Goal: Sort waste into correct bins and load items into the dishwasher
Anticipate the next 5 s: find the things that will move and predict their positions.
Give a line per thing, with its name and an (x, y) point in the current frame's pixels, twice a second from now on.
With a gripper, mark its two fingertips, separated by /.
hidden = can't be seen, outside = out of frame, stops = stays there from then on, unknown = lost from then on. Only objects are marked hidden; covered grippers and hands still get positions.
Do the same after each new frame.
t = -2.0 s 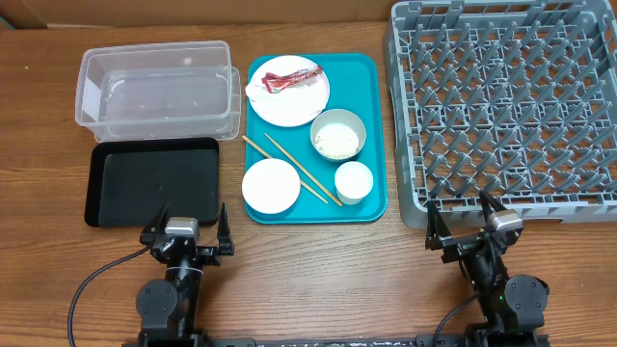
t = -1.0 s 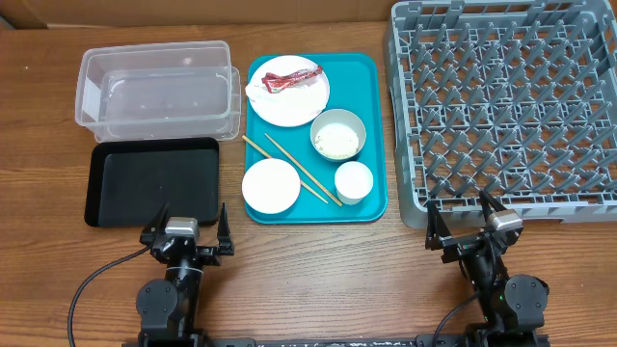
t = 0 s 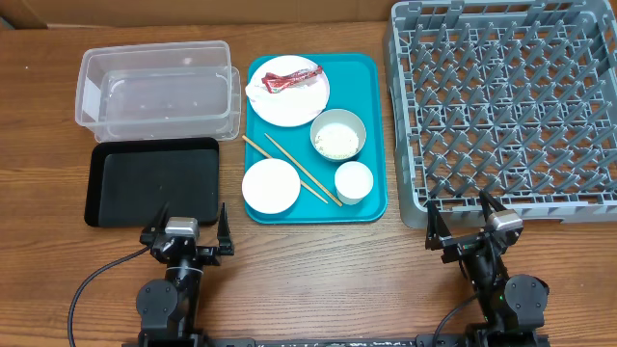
robot's left gripper: (170, 203)/(222, 205) (170, 203)/(222, 205) (170, 203)/(222, 205) (167, 199)/(220, 201) (156, 193)/(213, 195) (158, 162)/(216, 168) (174, 110)/(228, 116) (201, 85)/(253, 94) (232, 67)/(282, 83) (258, 54)/(301, 50) (265, 83)/(304, 68)
robot's right gripper: (432, 203)/(480, 191) (434, 201)/(483, 190) (434, 201)/(483, 190) (437, 198)/(487, 186) (456, 192)/(513, 177) (457, 175)/(515, 160) (459, 149)/(516, 138) (432, 121)/(481, 113) (410, 128)/(451, 121) (409, 137)/(448, 131) (409, 138)/(448, 133)

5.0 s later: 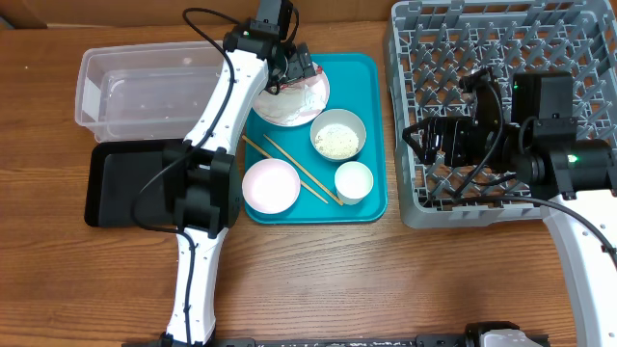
red wrapper: (291, 78) (291, 78) (301, 84) (299, 91) (270, 78) (239, 65) (185, 61) (198, 78) (198, 78) hidden hidden
crumpled white napkin: (285, 94) (285, 94) (288, 97) (288, 100) (258, 95) (226, 89) (174, 85) (174, 102) stops
robot's left gripper: (265, 83)/(304, 68) (267, 89)/(303, 72) (274, 101)/(300, 88) (288, 97)/(288, 97) (286, 67)/(286, 67) (221, 67)/(221, 67) (168, 65)/(172, 63) (153, 76)/(191, 65) (135, 49)/(177, 38) (245, 104)/(285, 103) (316, 153)/(350, 165)

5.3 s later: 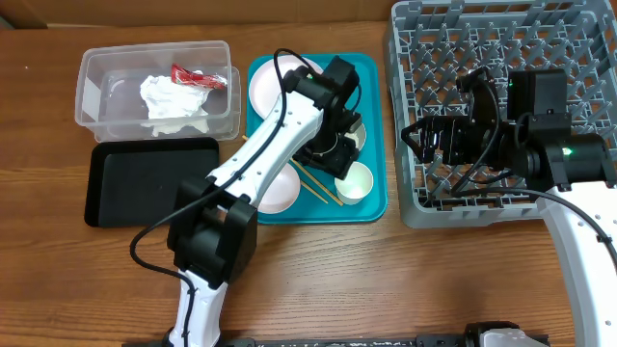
white cup: (354, 182) (354, 182) (344, 182) (348, 176) (347, 142) (346, 110) (349, 106) (352, 103) (352, 101) (378, 93) (418, 126)
robot's left gripper: (320, 167)/(345, 177) (325, 170)/(341, 176) (328, 177)/(332, 178) (333, 176)/(334, 176) (328, 130)/(328, 130) (339, 111)/(339, 111) (349, 111)/(349, 111) (349, 108)/(349, 108) (349, 107)/(349, 106) (347, 108)/(347, 104) (321, 111)/(325, 108)
robot's right gripper: (407, 138)/(446, 134) (407, 139)/(446, 134) (407, 139)/(446, 134) (406, 139)/(445, 134) (386, 128)/(415, 117) (364, 122)/(377, 111) (366, 115)/(371, 101) (355, 120)/(361, 103) (354, 118)/(359, 106) (371, 108)/(376, 99) (418, 134)/(437, 142)

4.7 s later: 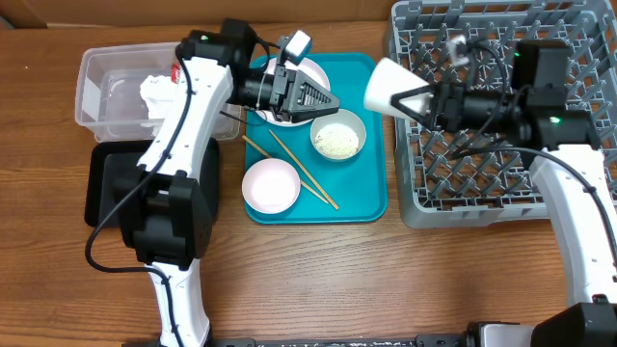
white cup: (396, 90) (432, 151) (449, 173) (439, 182) (435, 186) stops
robot's left gripper: (337, 105)/(338, 100) (306, 110)/(315, 109) (261, 79)/(281, 81) (251, 82)/(272, 85) (248, 83)/(272, 86) (241, 82)/(264, 83) (277, 144)/(299, 146) (301, 128)/(324, 129) (322, 132)/(345, 140) (352, 120)/(369, 141) (367, 140)/(378, 160)
robot's right gripper: (399, 103)/(408, 101) (428, 160)/(453, 169) (443, 173)/(473, 183) (431, 179)/(460, 188) (419, 178)/(462, 192) (411, 130)/(454, 143) (381, 127)/(423, 136) (378, 130)/(420, 139) (384, 130)/(426, 140) (436, 121)/(477, 139) (439, 121)/(480, 139)

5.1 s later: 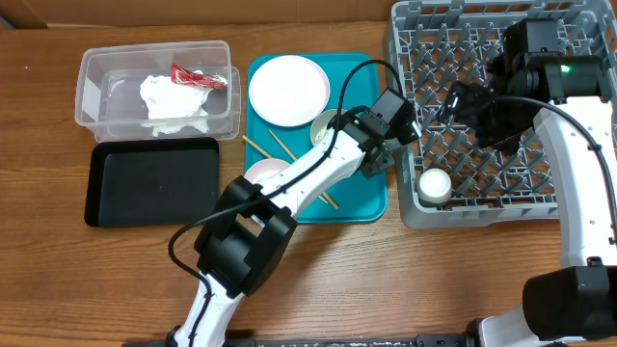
grey bowl: (337, 135) (337, 135) (339, 136) (336, 138) (315, 139) (279, 137) (244, 139) (211, 162) (182, 179) (165, 172) (181, 152)
white rice: (336, 141) (336, 141) (336, 141) hidden (314, 144) (277, 141) (241, 144) (207, 171) (176, 194) (158, 199) (155, 199)
robot's left gripper: (366, 140)/(378, 160) (354, 150)/(363, 164) (354, 153)/(361, 163) (351, 162)/(352, 163) (351, 150)/(351, 150) (322, 142)/(322, 142) (275, 132)/(276, 132) (214, 148)/(215, 148) (196, 171)/(196, 171) (160, 156)/(160, 156) (156, 152)/(156, 152)

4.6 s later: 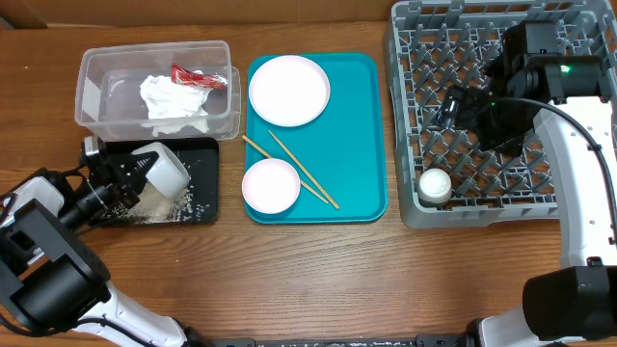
grey bowl: (162, 171) (186, 148) (209, 125) (240, 110) (298, 126) (304, 135) (300, 141) (308, 141) (308, 141) (313, 145) (334, 121)
robot's left gripper: (158, 155)/(158, 155) (156, 152)/(156, 152) (164, 145)/(164, 145) (282, 110)/(282, 110) (333, 144)/(333, 144) (328, 146)/(335, 151) (296, 112)/(308, 115) (252, 81)/(269, 80) (192, 82)/(210, 78) (157, 87)/(201, 73) (156, 87)/(201, 73)
robot's right gripper: (436, 126)/(483, 143) (436, 126)/(483, 144) (436, 127)/(483, 144) (436, 126)/(483, 144) (436, 127)/(483, 144) (436, 126)/(483, 143) (428, 116)/(473, 134) (356, 114)/(393, 121) (327, 151)/(348, 153) (331, 153)/(338, 154) (350, 146)/(350, 146)

